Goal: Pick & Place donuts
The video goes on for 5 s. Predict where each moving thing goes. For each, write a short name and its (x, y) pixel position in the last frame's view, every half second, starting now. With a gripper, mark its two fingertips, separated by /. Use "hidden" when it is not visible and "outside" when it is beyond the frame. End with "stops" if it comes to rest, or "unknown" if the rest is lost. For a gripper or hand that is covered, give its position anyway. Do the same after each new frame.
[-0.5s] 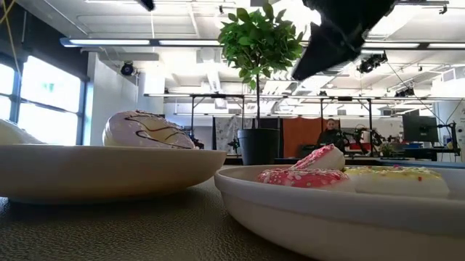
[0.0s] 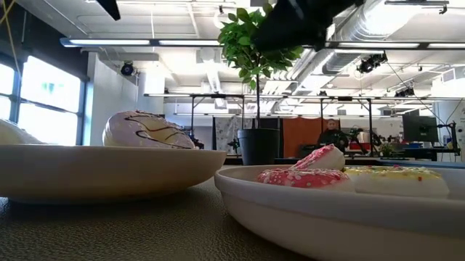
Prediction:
green frosted donut: hidden hidden hidden hidden hidden (341, 89) hidden (458, 176) (457, 183) stops
white rimmed plate: (353, 207) (353, 207) (353, 207) (353, 207) (353, 207) (353, 207) (353, 207) (341, 207) stops
robot's left gripper: (121, 20)/(121, 20) (93, 66)/(93, 66) (91, 84)/(91, 84) (89, 87)/(89, 87) (90, 86)/(90, 86) (88, 90)/(88, 90) (88, 90)/(88, 90) (84, 94)/(84, 94) (86, 93)/(90, 94) (86, 87)/(90, 87) (113, 29)/(112, 21)
robot's right gripper: (253, 43)/(257, 49) (200, 77)/(205, 82) (156, 139)/(162, 140) (154, 167)/(159, 166) (173, 143)/(173, 143) (300, 94)/(299, 94) outside outside outside/(434, 82) outside outside

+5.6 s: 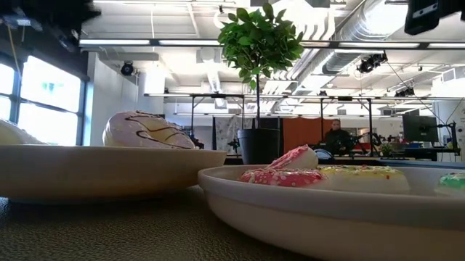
robot's left gripper: (102, 11)/(95, 1) (102, 42)/(92, 33) (102, 53)/(92, 45) stops
robot's right gripper: outside outside (443, 5)/(440, 7) (445, 20)/(441, 22) stops

